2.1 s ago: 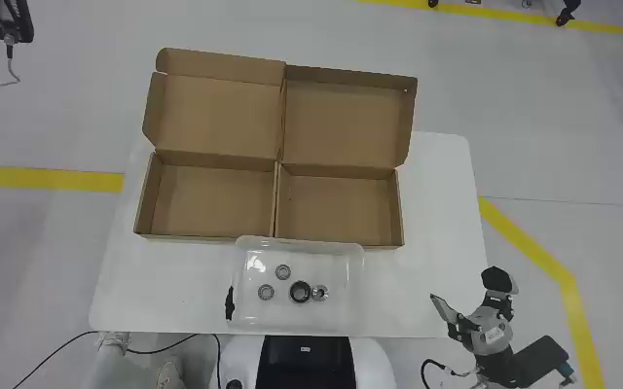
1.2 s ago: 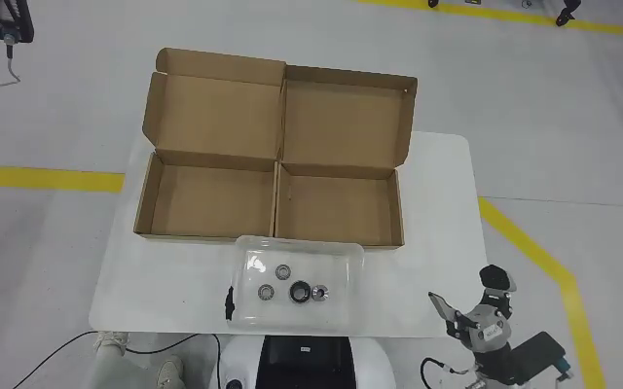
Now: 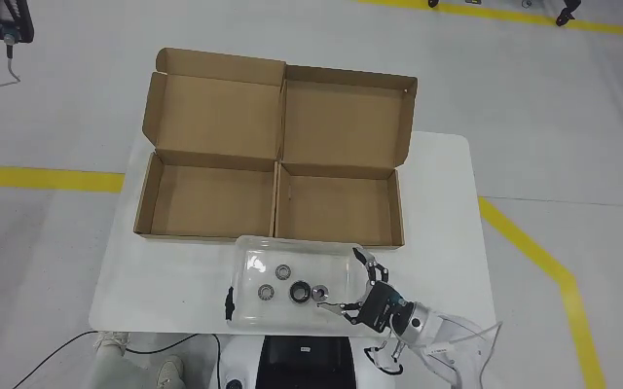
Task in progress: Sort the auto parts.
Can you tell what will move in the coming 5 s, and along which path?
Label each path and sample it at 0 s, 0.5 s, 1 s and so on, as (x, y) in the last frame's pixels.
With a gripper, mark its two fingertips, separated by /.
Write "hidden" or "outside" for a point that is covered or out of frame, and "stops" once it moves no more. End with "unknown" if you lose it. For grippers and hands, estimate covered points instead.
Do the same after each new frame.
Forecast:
large dark cylindrical roller bearing: (300, 292) (300, 292) (300, 292) (300, 292) (300, 292) (300, 292) (297, 288) (289, 274) (281, 245) (284, 214) (305, 205)
robot's right gripper: (318, 310)/(354, 247) (318, 309)/(354, 247) (303, 318)/(319, 251) (297, 316)/(308, 263) (294, 323)/(301, 272) (294, 326)/(299, 273) (295, 307)/(297, 286) (283, 289)/(288, 267) (274, 263)/(282, 239) (269, 226)/(278, 196) (295, 229)/(309, 196)

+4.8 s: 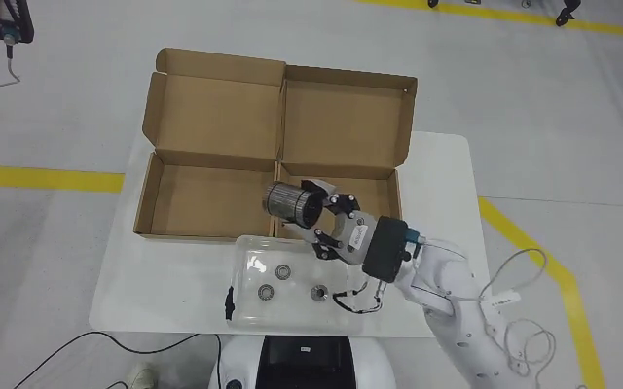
large dark cylindrical roller bearing: (293, 204) (324, 205) (313, 207) (303, 209) (304, 207) (306, 206) hidden hidden hidden hidden (311, 203)
robot's right gripper: (284, 224)/(298, 192) (317, 226)/(332, 195) (310, 220)/(323, 194) (293, 221)/(304, 200) (302, 212)/(313, 195) (299, 209)/(310, 194) (297, 208)/(308, 194) (293, 212)/(314, 186) (285, 216)/(313, 176) (279, 265)/(295, 207) (288, 304)/(293, 261)

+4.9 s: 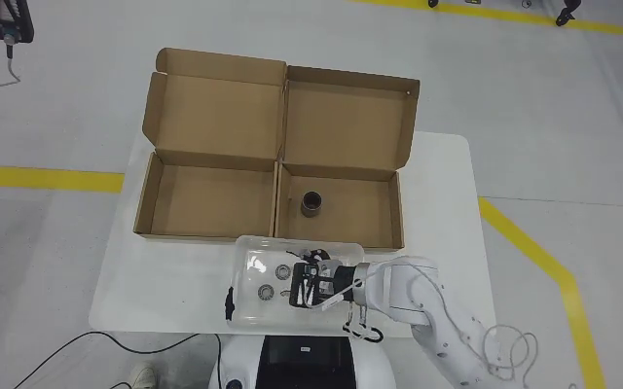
small silver cylindrical roller bearing: hidden hidden hidden hidden hidden (284, 223) (281, 202) (293, 203) (309, 207) (319, 198) (343, 203)
robot's right gripper: (283, 301)/(290, 251) (305, 317)/(308, 279) (312, 317)/(316, 281) (310, 298)/(311, 289) (284, 272)/(286, 263) (276, 238)/(280, 227) (272, 210)/(277, 196) (289, 213)/(294, 200) (310, 225)/(316, 211) (311, 205)/(317, 196) (334, 205)/(340, 199)

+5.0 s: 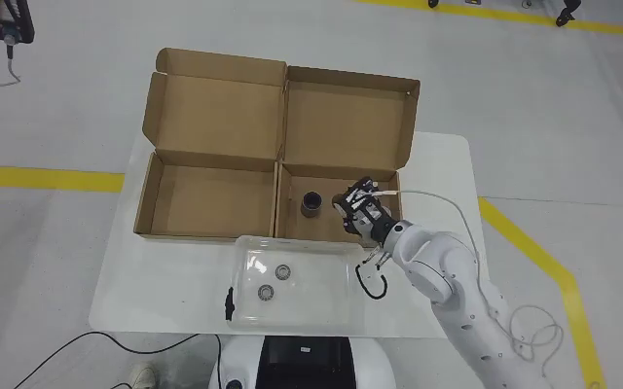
robot's right gripper: (334, 205)/(340, 199) (332, 213)/(338, 208) (325, 211)/(331, 206) (317, 216)/(340, 194) (301, 228)/(325, 192) (281, 280)/(292, 235) (277, 300)/(282, 264) (279, 295)/(284, 263) (279, 288)/(284, 260) (278, 277)/(280, 268) (272, 275)/(273, 269)

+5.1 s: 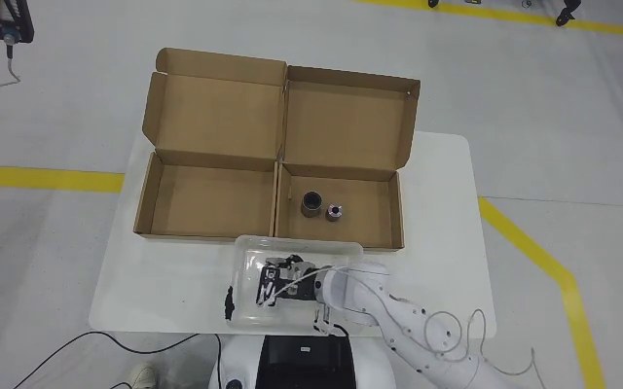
small tapered ring bearing: hidden (265, 265) (264, 241) (262, 212) (282, 212) (274, 206) hidden hidden hidden hidden hidden
robot's right gripper: (268, 277)/(269, 271) (262, 275)/(263, 268) (260, 260)/(261, 251) (262, 221)/(264, 210) (278, 231)/(281, 220) (278, 221)/(280, 210) (248, 205)/(250, 197) (225, 201)/(227, 195) (219, 218)/(221, 212) (221, 220)/(223, 214) (218, 220)/(226, 198)

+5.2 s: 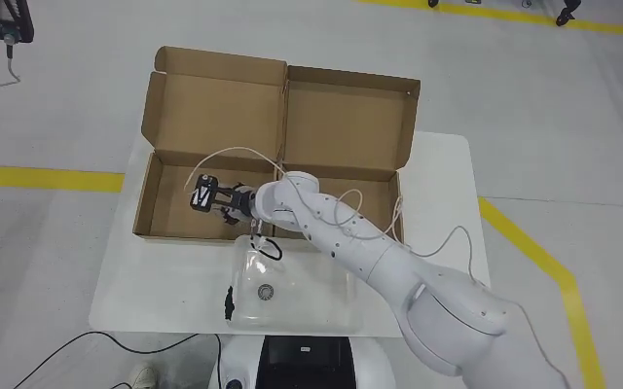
small tapered ring bearing: (266, 292) (266, 292) (266, 292) (266, 292) (266, 292) (266, 292) (264, 287) (262, 279) (253, 256) (245, 219) (248, 197)
robot's right gripper: (214, 216)/(220, 195) (193, 225)/(196, 199) (226, 276)/(228, 245) (255, 310)/(256, 281) (262, 310)/(262, 281) (263, 309)/(263, 280) (262, 293)/(262, 288) (260, 285)/(260, 279) (250, 267)/(251, 261) (232, 224)/(233, 217) (265, 201)/(268, 194)

